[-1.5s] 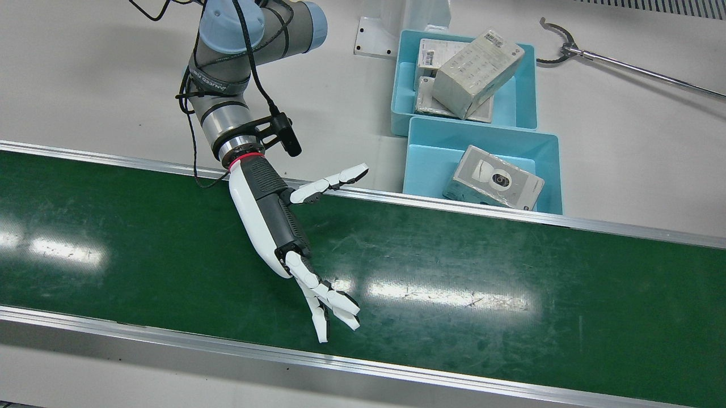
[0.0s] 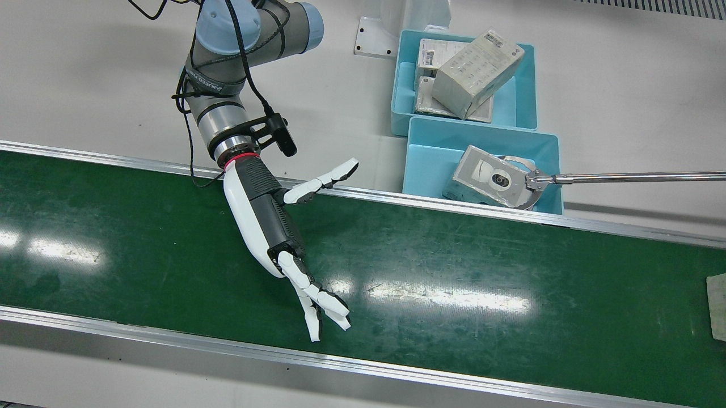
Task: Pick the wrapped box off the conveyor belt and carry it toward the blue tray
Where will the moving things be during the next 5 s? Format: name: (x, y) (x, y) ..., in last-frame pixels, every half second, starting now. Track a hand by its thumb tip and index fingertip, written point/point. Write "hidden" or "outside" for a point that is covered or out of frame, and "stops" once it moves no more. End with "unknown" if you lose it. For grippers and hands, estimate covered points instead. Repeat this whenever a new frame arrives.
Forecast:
large plastic-wrapped box: (719, 306) (705, 299) (691, 293) (673, 286) (651, 281) (614, 275) (575, 269) (536, 264) (497, 258) (460, 253) (422, 247)
small wrapped box with oval pictures: (497, 181) (503, 121) (508, 60) (531, 45) (563, 54) (564, 63) (562, 74) (579, 93) (596, 112) (612, 122) (600, 100)
small wrapped white box: (479, 73) (476, 69) (474, 66) (488, 68) (511, 72) (512, 68) stops
metal reacher tool: (613, 179) (615, 118) (618, 57) (647, 26) (689, 11) (662, 27) (631, 48) (647, 78) (662, 108) (676, 124) (673, 100)
five-fingered robot hand: (357, 162)/(347, 312) (357, 166)/(344, 311) (357, 170)/(341, 311) (372, 169)/(354, 300) (395, 167)/(375, 284) (383, 159)/(355, 293) (367, 151)/(332, 304) (361, 154)/(326, 305) (356, 157)/(320, 305) (352, 161)/(317, 306) (351, 167)/(317, 308)

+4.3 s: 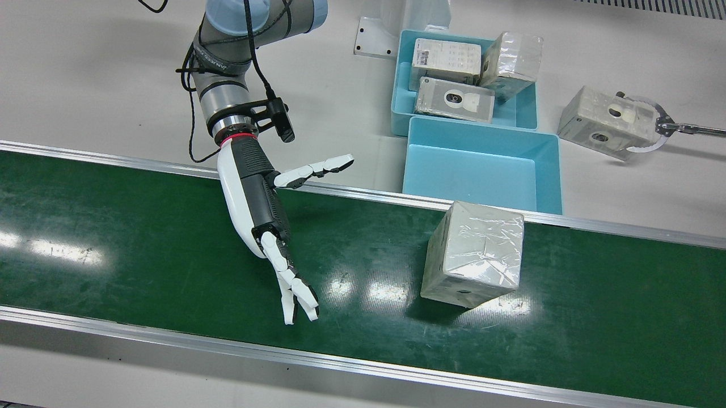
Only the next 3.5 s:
large plastic-wrapped box: (473, 255) (437, 249) (397, 243) (372, 235) (351, 227) (339, 214) (412, 166) (484, 118)
small wrapped box with oval pictures: (607, 124) (618, 118) (568, 70) (541, 70) (518, 79) (498, 87) hidden hidden
metal reacher tool: (672, 127) (684, 119) (657, 68) (652, 50) (652, 38) (650, 29) (638, 44) (627, 60)
five-fingered robot hand: (353, 159)/(316, 306) (351, 164)/(318, 307) (351, 172)/(317, 309) (351, 173)/(323, 295) (351, 173)/(331, 279) (357, 168)/(345, 260) (421, 114)/(415, 219) (486, 61)/(486, 177)

